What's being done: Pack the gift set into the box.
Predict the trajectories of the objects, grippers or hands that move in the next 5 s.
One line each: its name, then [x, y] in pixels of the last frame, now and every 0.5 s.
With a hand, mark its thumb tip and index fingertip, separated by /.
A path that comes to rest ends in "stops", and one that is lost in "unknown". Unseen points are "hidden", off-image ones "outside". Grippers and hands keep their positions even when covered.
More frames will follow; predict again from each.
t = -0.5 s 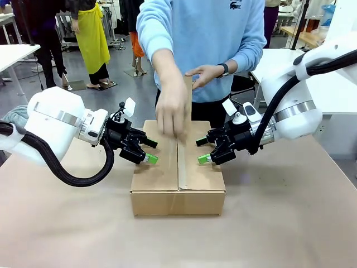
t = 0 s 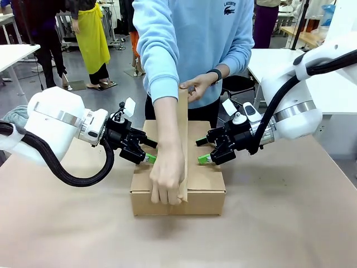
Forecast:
brown packing tape strip: [180, 143] [179, 144] [178, 146] [178, 147] [178, 147] [178, 149] [178, 152] [178, 153] stops
hand on the left: [182, 197]/[175, 204] [192, 195]/[179, 204] [203, 194]/[184, 205] [205, 179]/[186, 196] [201, 156]/[186, 182] [199, 137]/[185, 162] [197, 119]/[184, 140] [194, 115]/[184, 132] [190, 121]/[183, 134] [174, 122]/[170, 133] [150, 124]/[146, 132]
hand on the right: [180, 86]/[186, 99] [179, 88]/[185, 101] [178, 91]/[184, 103] [177, 94]/[184, 106] [177, 97]/[184, 109] [182, 103]/[186, 113] [187, 109]/[189, 117] [192, 112]/[195, 119] [197, 113]/[201, 119] [203, 116]/[208, 124] [209, 120]/[214, 128]

